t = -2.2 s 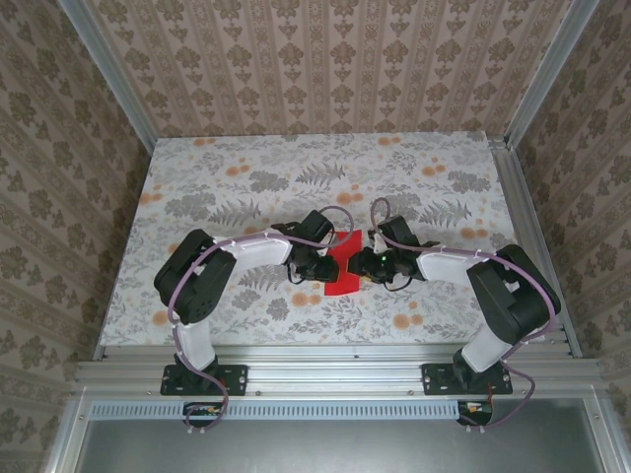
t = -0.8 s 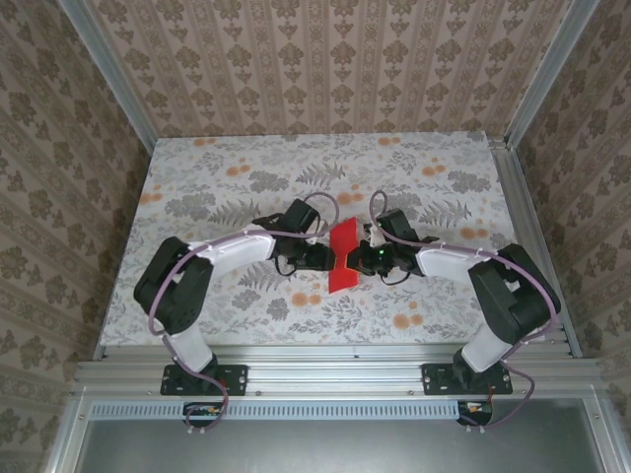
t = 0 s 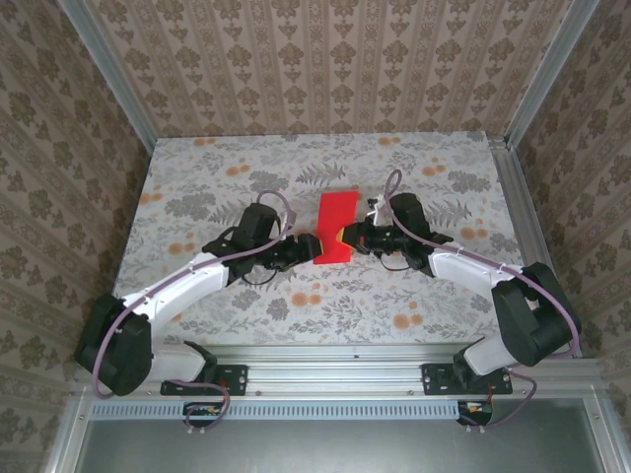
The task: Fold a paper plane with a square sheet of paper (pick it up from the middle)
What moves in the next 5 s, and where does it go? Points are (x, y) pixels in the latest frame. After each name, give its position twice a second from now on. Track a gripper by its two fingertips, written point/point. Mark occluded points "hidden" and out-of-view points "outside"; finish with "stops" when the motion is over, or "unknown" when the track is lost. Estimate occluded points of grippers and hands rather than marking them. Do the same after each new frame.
red sheet of paper: (335, 227) (334, 225) (335, 225) (335, 226) (335, 227) (334, 229) (330, 236) (326, 255) (331, 267) (336, 270) (340, 269)
robot's left gripper: (305, 258)/(321, 251) (310, 256)/(324, 247) (313, 254)/(326, 245) (312, 252)/(325, 243) (313, 247)/(322, 240) (316, 252)/(318, 250) (311, 259)/(312, 259) (306, 275)/(306, 275) (312, 289)/(313, 289) (319, 288)/(319, 287) (323, 289)/(324, 288)
robot's right gripper: (337, 238)/(337, 239) (336, 235)/(336, 236) (336, 234)/(336, 234) (336, 236)/(337, 236) (336, 239)/(337, 239) (336, 239)/(337, 239) (332, 245)/(333, 246) (329, 265)/(332, 267) (337, 278)/(345, 281) (350, 273)/(361, 276) (352, 275)/(357, 276)

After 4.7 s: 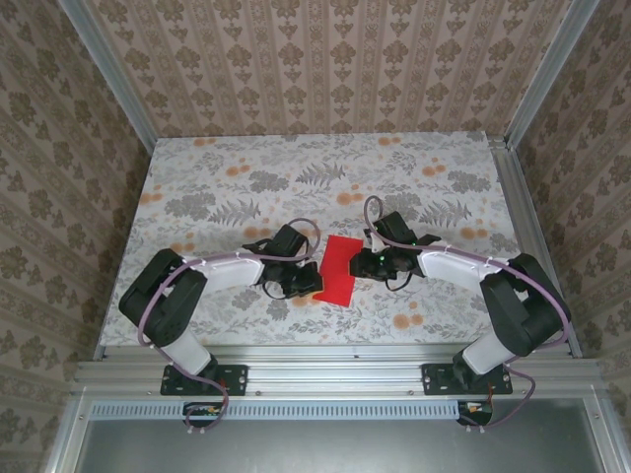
robot's left gripper: (320, 290)/(321, 290) (323, 288)/(325, 287) (329, 280)/(331, 280) (338, 276)/(339, 276) (342, 275)/(343, 274) (343, 272)/(345, 272) stops
robot's right gripper: (351, 271)/(360, 273) (354, 275)/(358, 276) (353, 274)/(355, 274) (353, 274)/(354, 274) (353, 274)/(354, 274) (352, 273)/(353, 274) (352, 272)/(353, 272) (355, 260)/(358, 261) stops

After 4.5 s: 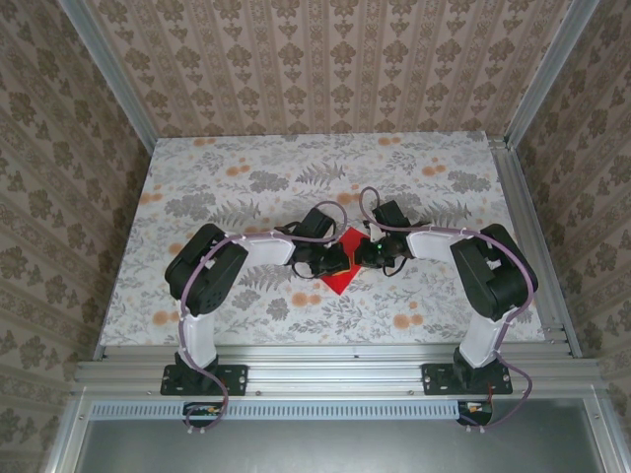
robot's left gripper: (346, 270)/(347, 269) (345, 270)/(347, 269) (345, 270)/(346, 269) (344, 269)/(352, 266) (342, 267)/(356, 262) (342, 266)/(349, 264) (343, 267)/(345, 266) (341, 267)/(343, 266) (340, 266)/(343, 265) (335, 257)/(338, 255) (334, 256)/(336, 254)

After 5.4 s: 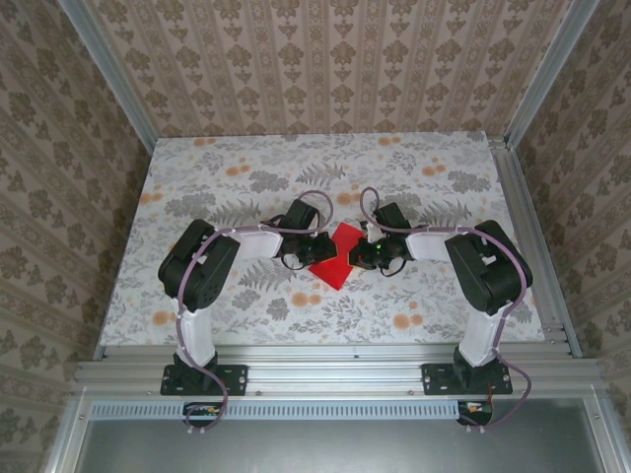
robot's right gripper: (348, 264)/(349, 264) (346, 261)/(347, 261) (336, 274)/(337, 275) (335, 279)/(336, 279) (332, 284)/(333, 284) (332, 288)/(332, 288) (332, 294)/(333, 294) (336, 268)/(336, 269) (336, 274)/(336, 274) stops

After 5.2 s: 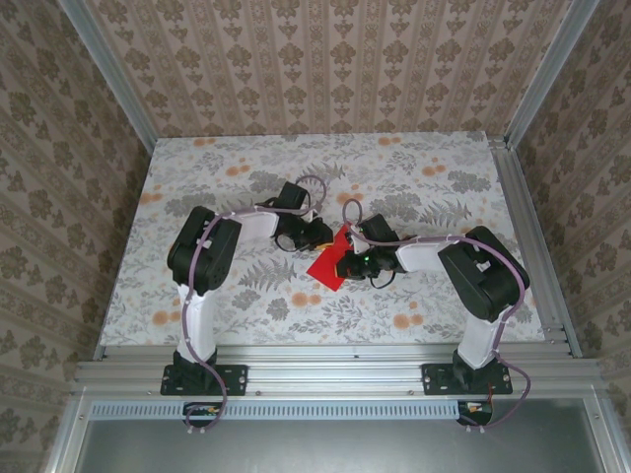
robot's left gripper: (328, 244)/(331, 243) (320, 236)/(326, 234) (314, 254)/(329, 251) (317, 277)/(331, 273) (315, 273)/(331, 268) (312, 266)/(327, 258) (319, 253)/(332, 244) (326, 252)/(337, 242) (328, 252)/(339, 242) (329, 252)/(338, 244) (331, 250)/(336, 246)
robot's right gripper: (337, 276)/(337, 276) (342, 282)/(342, 282) (345, 267)/(351, 268) (348, 270)/(356, 272) (343, 276)/(344, 276) (336, 265)/(337, 265) stops

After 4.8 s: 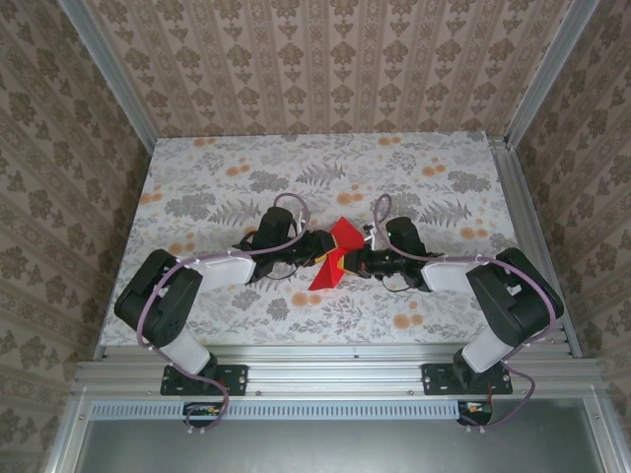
red sheet of paper: (338, 253) (339, 250) (339, 251) (341, 246) (340, 244) (341, 245) (346, 247) (384, 239) (385, 237) (352, 258) (338, 267)
robot's left gripper: (330, 251)/(337, 245) (332, 249)/(335, 247) (333, 249)/(334, 249) (335, 243)/(336, 243) (336, 241)/(337, 240) (334, 245)/(335, 244) (330, 248)/(334, 243) (313, 243)/(327, 233) (284, 233)/(299, 222) (268, 247)/(282, 234) (270, 254)/(284, 242)
robot's right gripper: (338, 265)/(339, 265) (339, 264)/(340, 265) (343, 264)/(350, 269) (342, 262)/(351, 275) (339, 255)/(343, 264) (340, 257)/(342, 262) (343, 263)/(344, 264) (377, 248)/(378, 248) (392, 257)/(396, 256) (334, 282)/(344, 277) (332, 280)/(350, 276)

